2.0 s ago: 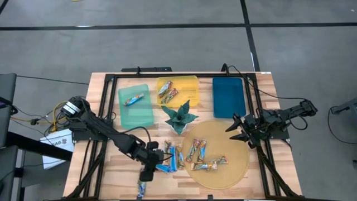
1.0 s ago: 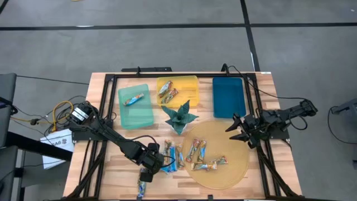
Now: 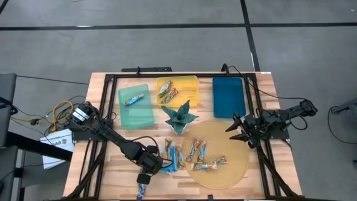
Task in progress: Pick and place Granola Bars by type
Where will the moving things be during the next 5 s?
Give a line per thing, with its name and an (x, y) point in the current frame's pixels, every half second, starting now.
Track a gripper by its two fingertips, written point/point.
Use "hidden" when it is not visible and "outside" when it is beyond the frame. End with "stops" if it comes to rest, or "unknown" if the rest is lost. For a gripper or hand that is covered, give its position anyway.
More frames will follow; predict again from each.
blue granola bar: (160, 168) (174, 168) (189, 155) (203, 133) (210, 118) (210, 118) (210, 118) (211, 117) (216, 107) (224, 91) (227, 85)
robot's left gripper: (154, 169)/(154, 170) (171, 173)/(171, 174) (189, 162)/(189, 163) (205, 139)/(206, 140) (212, 125)/(212, 125) (212, 125)/(212, 125) (211, 125)/(212, 125) (209, 124)/(211, 127) (208, 128)/(211, 134) (208, 130)/(211, 136) (208, 134)/(210, 140)
robot's right gripper: (229, 138)/(226, 132) (229, 138)/(226, 131) (232, 128)/(228, 127) (230, 122)/(226, 120) (220, 120)/(218, 116) (212, 118)/(211, 113) (208, 115)/(207, 112) (208, 115)/(208, 115) (215, 104)/(215, 103) (222, 88)/(222, 87) (225, 82)/(226, 81)

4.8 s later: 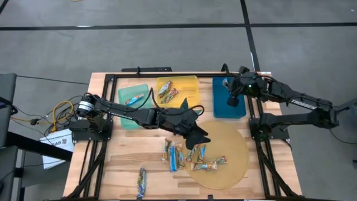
robot's left gripper: (209, 134)/(210, 140) (208, 134)/(210, 141) (209, 134)/(210, 141) (209, 134)/(211, 141) (209, 135)/(211, 141) (210, 136)/(211, 143) (189, 136)/(191, 144) (160, 161)/(165, 168) (142, 172)/(151, 175) (135, 180)/(144, 182) (138, 184)/(147, 187)
robot's right gripper: (225, 83)/(225, 82) (226, 83)/(227, 82) (228, 85)/(228, 84) (226, 87)/(227, 86) (225, 88)/(226, 84) (224, 91)/(226, 86) (222, 93)/(225, 88) (222, 101)/(224, 97) (220, 108)/(222, 103) stops

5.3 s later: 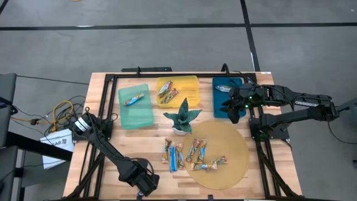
blue granola bar: (142, 182) (142, 182) (142, 182) hidden (175, 157) (187, 147) (201, 129) (210, 115) (214, 110) stops
robot's left gripper: (137, 181)/(146, 183) (136, 182)/(145, 185) (140, 182)/(146, 184) (151, 180)/(152, 180) (172, 169)/(172, 169) (189, 147)/(190, 148) (201, 125)/(201, 125) (214, 114)/(215, 115) (219, 111)/(219, 112) (219, 112)/(220, 113) (216, 114)/(221, 120)
robot's right gripper: (220, 109)/(222, 105) (220, 109)/(221, 105) (220, 109)/(221, 105) (219, 112)/(220, 108) (217, 117)/(217, 114) (216, 116)/(215, 113) (214, 114)/(213, 110) (214, 112)/(212, 107) (214, 111)/(212, 107) (214, 110)/(213, 109) (214, 112)/(213, 110)

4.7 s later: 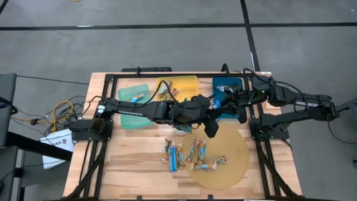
blue granola bar: (217, 110) (216, 112) (226, 94) (228, 87) hidden hidden (225, 93) stops
robot's left gripper: (220, 114)/(221, 115) (211, 115)/(217, 123) (206, 119)/(213, 127) (206, 120)/(212, 128) (204, 121)/(211, 129) (204, 123)/(210, 131) (203, 123)/(210, 131) (203, 128)/(209, 137) (189, 143)/(195, 152) (176, 154)/(186, 159) (170, 162)/(180, 164)
robot's right gripper: (214, 110)/(213, 109) (214, 111)/(214, 110) (224, 94)/(225, 93) (230, 84)/(231, 82) (227, 88)/(228, 86) (227, 92)/(227, 90) (228, 93)/(229, 89) (227, 96)/(229, 90) (223, 104)/(226, 99) (224, 112)/(225, 107) (231, 117)/(229, 112)

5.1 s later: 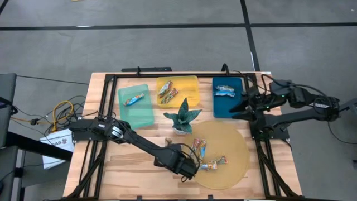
blue granola bar: hidden hidden hidden hidden hidden (194, 148) (215, 135) (227, 126) (231, 123) stops
robot's left gripper: (169, 162)/(179, 164) (166, 159)/(176, 161) (170, 161)/(176, 162) (172, 160)/(175, 161) (177, 161)/(177, 161) (198, 150)/(198, 150) (219, 136)/(219, 136) (231, 128)/(231, 129) (235, 125)/(235, 125) (234, 124)/(234, 125) (234, 125)/(239, 130)
robot's right gripper: (232, 118)/(229, 112) (233, 120)/(230, 115) (233, 120)/(230, 115) (233, 120)/(230, 115) (233, 121)/(231, 116) (233, 121)/(230, 116) (233, 120)/(230, 115) (235, 122)/(230, 116) (232, 126)/(226, 120) (229, 124)/(228, 122) (229, 125)/(228, 123)

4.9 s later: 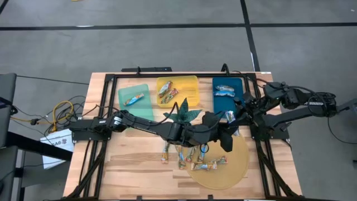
blue granola bar: (233, 123) (231, 116) (233, 94) (230, 92) (226, 92) hidden hidden hidden (224, 100) stops
robot's left gripper: (233, 123)/(237, 127) (228, 129)/(235, 135) (221, 133)/(229, 137) (221, 133)/(229, 137) (221, 134)/(229, 139) (221, 144)/(228, 150) (221, 148)/(228, 155) (221, 149)/(228, 155) (220, 152)/(227, 159) (219, 155)/(226, 162) (219, 157)/(226, 165)
robot's right gripper: (229, 125)/(228, 124) (227, 117)/(227, 115) (231, 98)/(232, 96) (231, 94)/(231, 93) (228, 95)/(228, 93) (227, 95)/(228, 93) (226, 97)/(226, 96) (226, 99)/(226, 94) (226, 98)/(228, 91) (231, 122)/(231, 116) (240, 140)/(236, 134)

